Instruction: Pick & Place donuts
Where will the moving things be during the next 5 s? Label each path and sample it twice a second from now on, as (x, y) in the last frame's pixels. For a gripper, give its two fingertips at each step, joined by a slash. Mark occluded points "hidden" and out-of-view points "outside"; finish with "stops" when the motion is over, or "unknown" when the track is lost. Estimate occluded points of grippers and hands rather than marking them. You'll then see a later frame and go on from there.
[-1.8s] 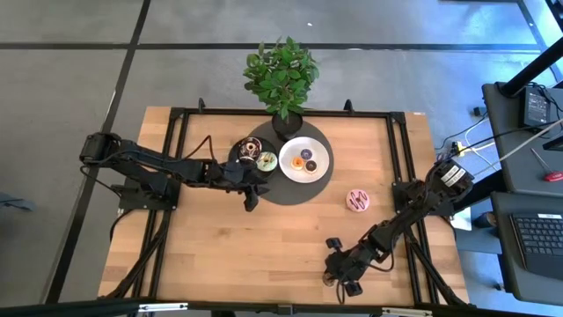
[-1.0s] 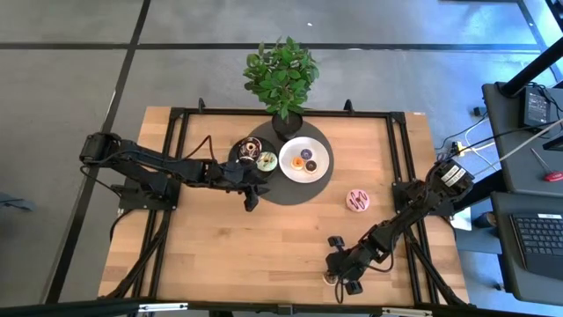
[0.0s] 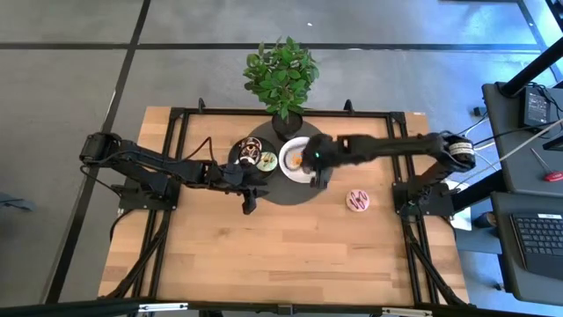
robot's right gripper: (308, 166)/(308, 166) (306, 157)/(306, 156) (306, 158)/(306, 156) (306, 160)/(307, 153) (306, 158)/(307, 151) (305, 164)/(305, 157) stops

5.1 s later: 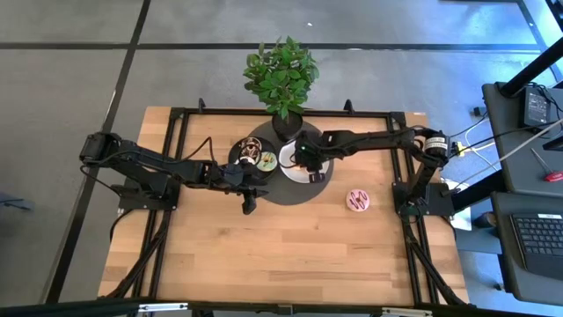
robot's right gripper: (306, 164)/(305, 159) (304, 163)/(303, 155) (303, 163)/(303, 156) (303, 163)/(303, 156) (305, 165)/(304, 158) (305, 159)/(305, 156) (305, 159)/(305, 159) (307, 164)/(307, 163) (308, 165)/(308, 162) (311, 166)/(311, 159) (322, 169)/(324, 161)

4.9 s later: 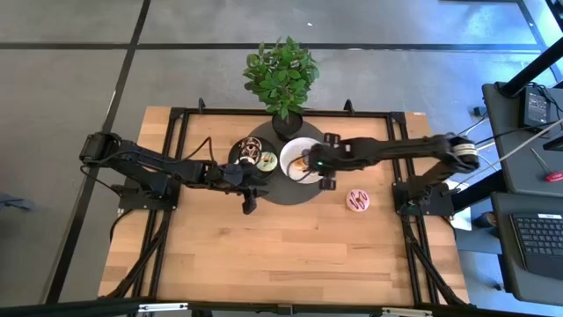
large pink striped donut: (357, 200) (357, 200) (357, 200) (357, 200) (357, 200) (357, 200) (354, 199) (320, 197) (284, 206) (274, 213) (274, 213)
robot's left gripper: (267, 185)/(269, 192) (280, 187)/(280, 195) (293, 198)/(292, 205) (290, 202)/(289, 209) (287, 205)/(286, 212) (286, 206)/(285, 213) (279, 212)/(278, 218) (259, 200)/(259, 207) (248, 201)/(249, 208) (248, 201)/(249, 209) (254, 195)/(256, 202)
robot's right gripper: (318, 166)/(319, 158) (330, 195)/(331, 187) (351, 193)/(355, 187) (354, 194)/(361, 186) (358, 197)/(365, 191) (360, 196)/(364, 192) (363, 195)/(363, 195) (319, 185)/(319, 185) (278, 204)/(278, 204) (275, 208)/(275, 207) (292, 212)/(290, 201)

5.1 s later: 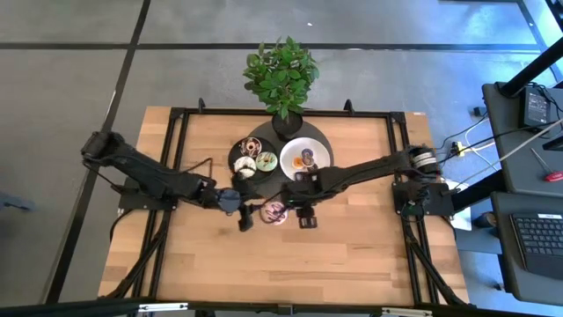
large pink striped donut: (274, 213) (274, 213) (274, 212) (274, 212) (274, 212) (272, 208) (255, 158) (253, 154) stops
robot's left gripper: (262, 198)/(264, 205) (276, 205)/(276, 212) (274, 203)/(275, 210) (273, 204)/(274, 209) (273, 207)/(273, 207) (272, 201)/(272, 201) (252, 154)/(252, 154) (250, 149)/(250, 149) (249, 151)/(249, 151) (248, 150)/(249, 151) (244, 143)/(248, 148)
robot's right gripper: (297, 212)/(296, 201) (314, 198)/(317, 188) (311, 198)/(313, 188) (311, 198)/(313, 188) (311, 198)/(313, 188) (312, 198)/(314, 188) (311, 197)/(314, 187) (312, 197)/(315, 187) (313, 197)/(315, 187) stops

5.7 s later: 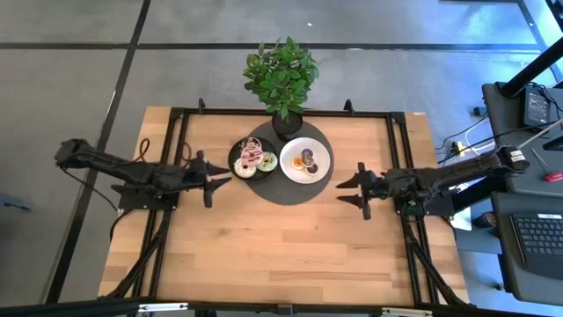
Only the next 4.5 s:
robot's left gripper: (231, 171)/(232, 178) (223, 165)/(225, 171) (222, 165)/(223, 171) stops
robot's right gripper: (336, 197)/(336, 187) (346, 196)/(344, 186) (349, 195)/(348, 184) (352, 186)/(351, 175) stops

